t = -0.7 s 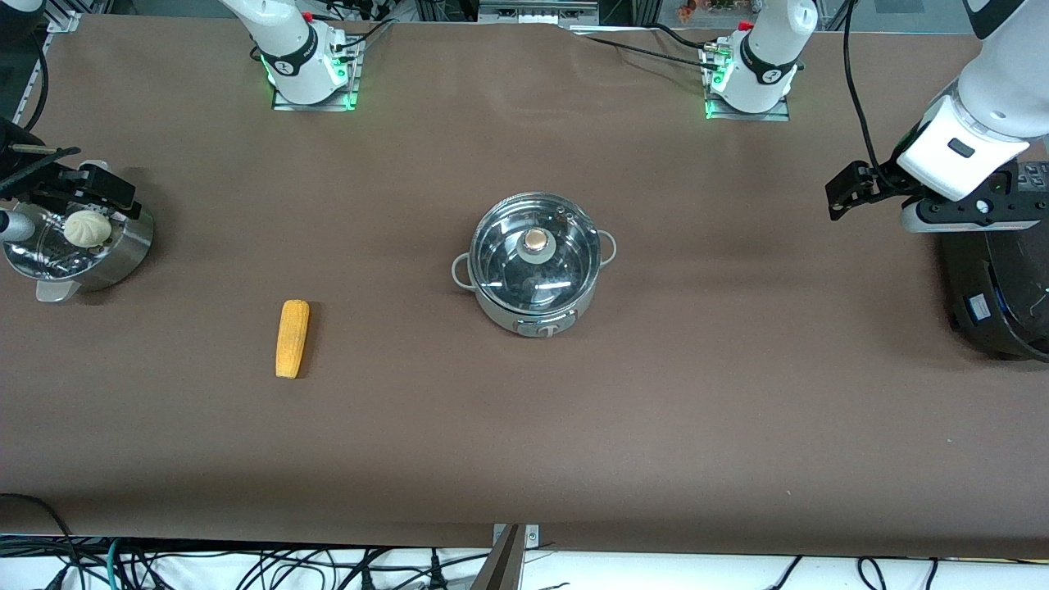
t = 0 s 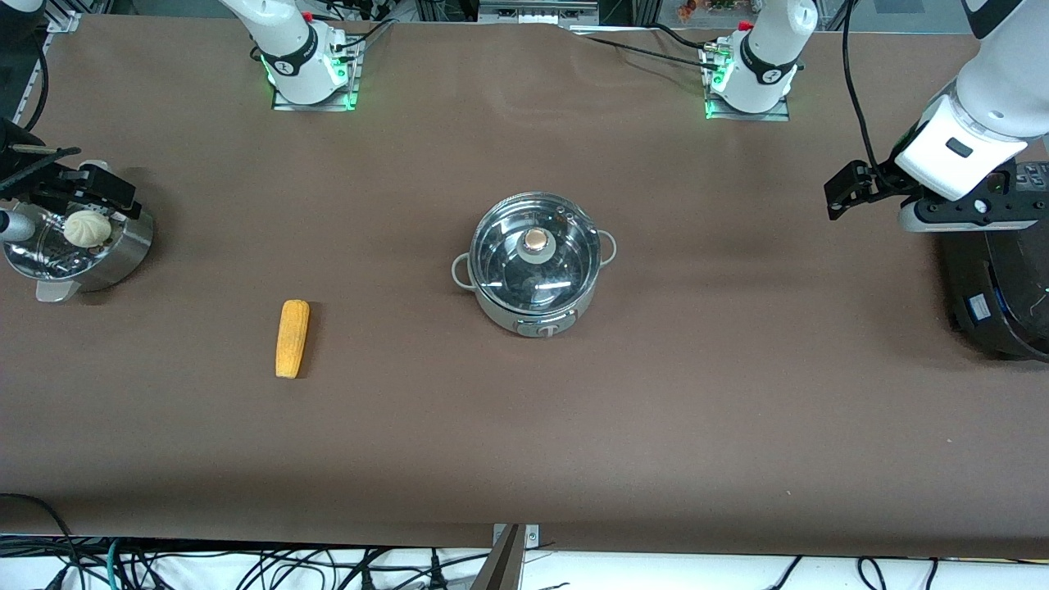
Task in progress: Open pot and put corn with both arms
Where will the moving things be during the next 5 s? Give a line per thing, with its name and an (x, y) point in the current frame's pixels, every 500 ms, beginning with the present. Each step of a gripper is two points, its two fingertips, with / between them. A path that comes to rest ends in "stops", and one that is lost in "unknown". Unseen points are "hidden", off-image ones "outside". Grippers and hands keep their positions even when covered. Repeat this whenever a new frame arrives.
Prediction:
yellow corn cob: (292, 338) (292, 338) (292, 338) (292, 338) (292, 338) (292, 338) (294, 339) (294, 337) (285, 328) (440, 254) (528, 254)
glass pot lid with knob: (534, 252) (534, 252) (534, 252) (534, 252) (534, 252) (534, 252) (534, 252) (562, 246) (661, 223) (811, 286) (763, 305)
robot's left gripper: (833, 213)/(901, 212) (824, 212)/(892, 212) (824, 212)/(891, 211) (813, 213)/(879, 213) (630, 218)/(684, 232) (511, 239)/(562, 244) (511, 242)/(559, 248) (524, 244)/(549, 247) (635, 211)/(666, 210) (808, 286)/(838, 293) (759, 299)/(782, 308)
robot's right gripper: (68, 209)/(135, 213) (68, 209)/(135, 213) (68, 209)/(135, 213) (79, 217)/(145, 221) (187, 290)/(238, 292) (273, 320)/(316, 320) (280, 325)/(320, 323) (294, 326)/(312, 325) (295, 312)/(302, 311) (448, 239)/(450, 239) (532, 238)/(534, 238)

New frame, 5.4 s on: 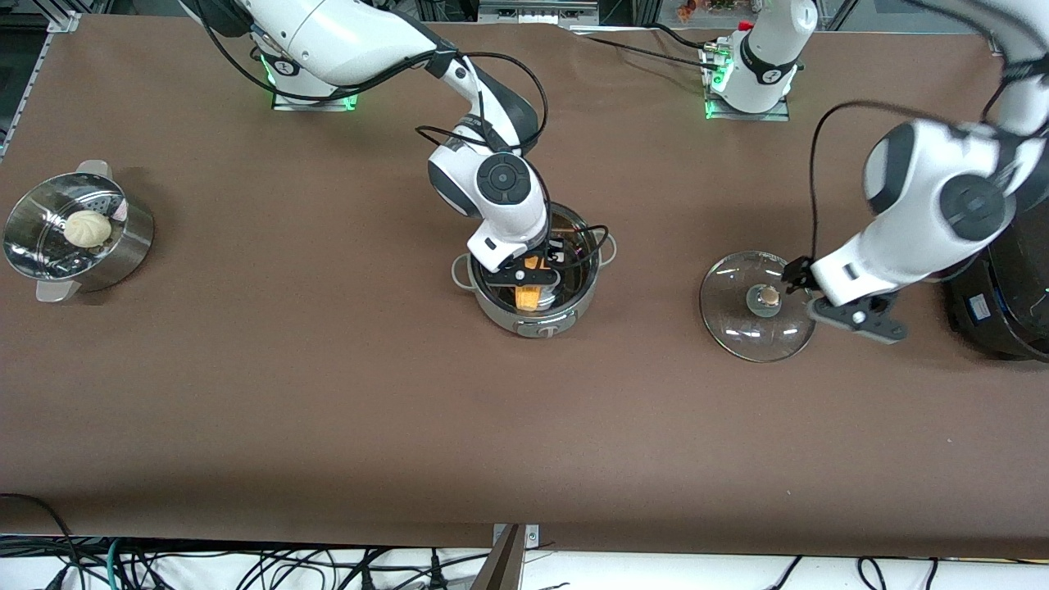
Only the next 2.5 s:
robot's left gripper: (790, 290)/(841, 307) (846, 234)/(913, 237) (838, 235)/(903, 235) stops
robot's right gripper: (532, 260)/(534, 260) (520, 261)/(545, 261) (508, 259)/(552, 260) (369, 270)/(424, 281) (181, 285)/(244, 295) (57, 214)/(118, 229)

